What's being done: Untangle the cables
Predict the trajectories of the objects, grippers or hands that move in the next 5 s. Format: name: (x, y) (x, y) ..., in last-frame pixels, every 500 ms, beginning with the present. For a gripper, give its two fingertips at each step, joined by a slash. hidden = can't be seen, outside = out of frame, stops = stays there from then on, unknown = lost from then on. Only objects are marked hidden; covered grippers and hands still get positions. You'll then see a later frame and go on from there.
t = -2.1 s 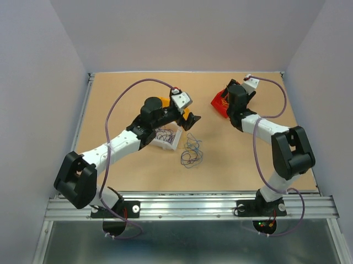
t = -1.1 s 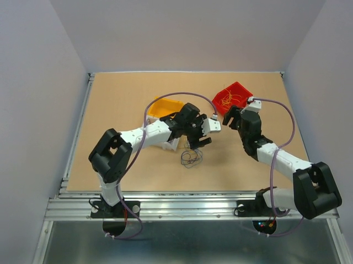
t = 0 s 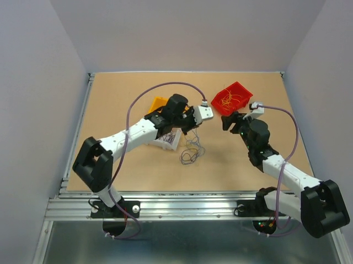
blue cable: (194, 144) (193, 129) (190, 114) (184, 100) (178, 85) (168, 90) (168, 86) (169, 86) (169, 104) (167, 109) (167, 112)
blue cable: (192, 152) (193, 138) (193, 129) (191, 130) stops
dark purple cable: (189, 156) (192, 141) (193, 131) stops
thin yellow cable: (191, 150) (191, 138) (191, 130) (190, 132) stops
robot's left gripper: (199, 126)/(199, 126) (193, 112)/(193, 112) (197, 98)/(197, 98) (188, 37)/(188, 37) (186, 58)/(186, 58) (174, 84)/(174, 84) (170, 76)/(170, 76) (170, 69)/(170, 69) (171, 88)/(171, 88) (169, 98)/(169, 98) (165, 109)/(167, 110)
robot's right gripper: (222, 116)/(235, 116) (199, 133)/(205, 126) (185, 135)/(191, 127) (184, 128)/(188, 124) (193, 123)/(198, 119) (200, 120)/(206, 117) (200, 119)/(207, 116) (201, 119)/(207, 116) (201, 119)/(207, 116) (202, 120)/(208, 117) (201, 122)/(207, 118)

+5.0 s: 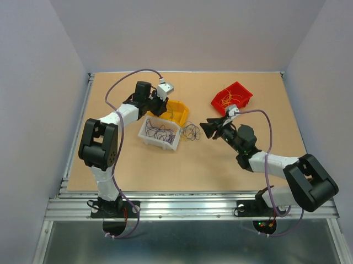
blue cable: (190, 130) (190, 130) (189, 131) (188, 133) (186, 132) (186, 126) (186, 100) (170, 74) (163, 79) (168, 89) (166, 99)
dark purple cable: (191, 133) (191, 133) (191, 133) (191, 135) (190, 137) (190, 135) (188, 125) (191, 120) (201, 118) (219, 114) (236, 113)
thin yellow cable: (189, 134) (189, 134) (187, 136) (186, 138) (185, 137) (185, 131) (186, 110) (177, 91) (180, 99) (192, 102) (202, 106)
robot's left gripper: (165, 108)/(167, 110) (160, 100)/(170, 110) (160, 102)/(169, 114) (173, 109)/(180, 123) (182, 121)/(185, 130) (186, 124)/(186, 124) (191, 81)/(191, 81) (148, 32)/(148, 32) (153, 59)/(153, 59) (164, 84)/(164, 84) (160, 93)/(160, 93)
robot's right gripper: (200, 122)/(206, 119) (189, 128)/(196, 123) (189, 126)/(190, 125) (188, 127)/(188, 127) (188, 129)/(188, 129) (186, 133)/(189, 127) (184, 135)/(184, 134) (186, 129)/(187, 129) (195, 126)/(195, 126) (209, 118)/(209, 118) (232, 115)/(232, 115)

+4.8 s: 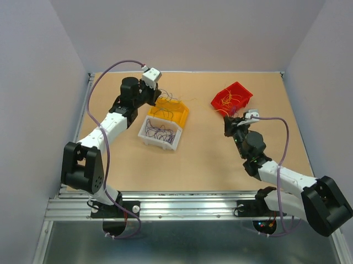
blue cable: (167, 97) (166, 102) (164, 104) (164, 107) (166, 111) (166, 112) (167, 112) (166, 112) (168, 112) (173, 113) (178, 114)
dark purple cable: (233, 113) (241, 114) (239, 115) (241, 117) (265, 121) (286, 129) (296, 138) (304, 152) (305, 160) (297, 146) (289, 132)
thin yellow cable: (200, 105) (205, 107) (204, 108) (206, 110) (214, 112) (224, 120) (231, 123) (234, 129) (232, 134) (227, 131) (222, 128)
robot's left gripper: (161, 92)/(161, 92) (160, 93)/(160, 93) (156, 90)/(156, 90) (159, 100)/(159, 100) (158, 103)/(158, 103) (157, 103)/(157, 103) (158, 104)/(158, 104) (153, 101)/(153, 101) (154, 102)/(154, 102) (157, 103)/(163, 106) (165, 101)/(174, 109)
robot's right gripper: (225, 115)/(225, 115) (232, 115)/(232, 115) (229, 117)/(229, 117) (233, 119)/(233, 119) (256, 122)/(256, 122) (280, 125)/(280, 125) (281, 128)/(281, 128) (296, 144)/(296, 144) (300, 159)/(300, 159) (290, 140)/(290, 140) (278, 127)/(278, 127)

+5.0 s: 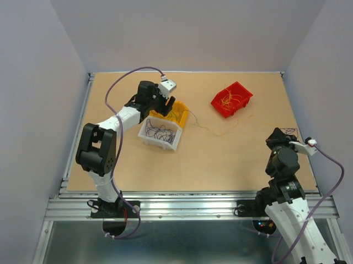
blue cable: (178, 114) (179, 115) (180, 115) (180, 115) (170, 113) (165, 113) (165, 113) (166, 113) hidden hidden (166, 113)
dark purple cable: (289, 132) (272, 124) (272, 123) (272, 123) (273, 123) (288, 132) (301, 145) (240, 121) (230, 117) (225, 116) (199, 136)
thin yellow cable: (222, 128) (219, 128) (220, 127) (220, 125) (221, 116) (228, 118) (243, 125) (226, 132) (210, 142) (208, 136) (193, 151)
robot's left gripper: (163, 100)/(172, 109) (181, 95)/(189, 108) (186, 104)/(187, 118) (193, 113)/(193, 113) (174, 105)/(174, 105) (162, 105)/(162, 105) (163, 107)/(163, 107) (160, 98)/(168, 110) (178, 106)/(185, 124) (194, 121)/(196, 140) (179, 102)/(185, 122)
robot's right gripper: (278, 128)/(278, 128) (262, 124)/(262, 124) (261, 122)/(261, 122) (261, 122)/(261, 122) (263, 122)/(263, 122) (278, 128)/(278, 128) (288, 136)/(288, 136) (231, 127)/(231, 127) (220, 123)/(220, 123) (217, 125)/(217, 125) (196, 146)/(196, 146)

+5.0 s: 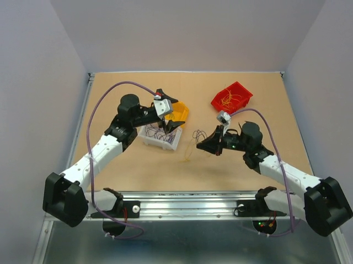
dark purple cable: (199, 136) (194, 137) (191, 140) (184, 128) (178, 116) (169, 111) (166, 123) (164, 133) stops
thin yellow cable: (193, 151) (190, 155) (186, 156) (184, 154) (184, 155) (195, 145) (204, 138) (206, 131) (198, 133) (197, 135) (200, 130)
robot's left gripper: (179, 102)/(185, 122) (189, 122)/(188, 141) (193, 138)/(193, 138) (181, 117)/(181, 117) (175, 106)/(175, 106) (162, 103)/(162, 103) (160, 118)/(160, 118) (157, 120)/(162, 126) (152, 113)/(160, 123) stops
robot's right gripper: (196, 146)/(196, 146) (190, 148)/(190, 148) (189, 149)/(189, 149) (183, 150)/(189, 138) (178, 150)/(183, 141) (194, 124)/(194, 124) (222, 117)/(222, 117) (212, 124)/(212, 124) (200, 135)/(207, 133) (194, 135)/(206, 132) (204, 130)/(204, 130)

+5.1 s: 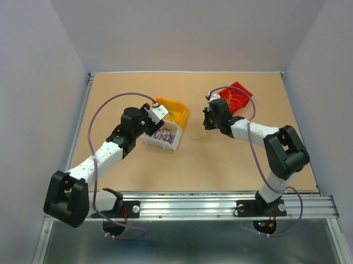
thin yellow cable: (201, 129) (211, 119) (220, 110) (229, 102) (231, 102) (231, 103) (232, 103) hidden (233, 100) stops
robot's left gripper: (150, 113)/(158, 122) (142, 107)/(153, 116) stops
robot's right gripper: (205, 123)/(205, 123) (241, 84)/(241, 84) (236, 98)/(236, 98) (239, 97)/(239, 97) (238, 88)/(244, 90) (235, 95)/(236, 95) (231, 102)/(232, 102) (233, 87)/(246, 91) (203, 104)/(216, 101) (208, 101)/(219, 105) (208, 107)/(214, 110)

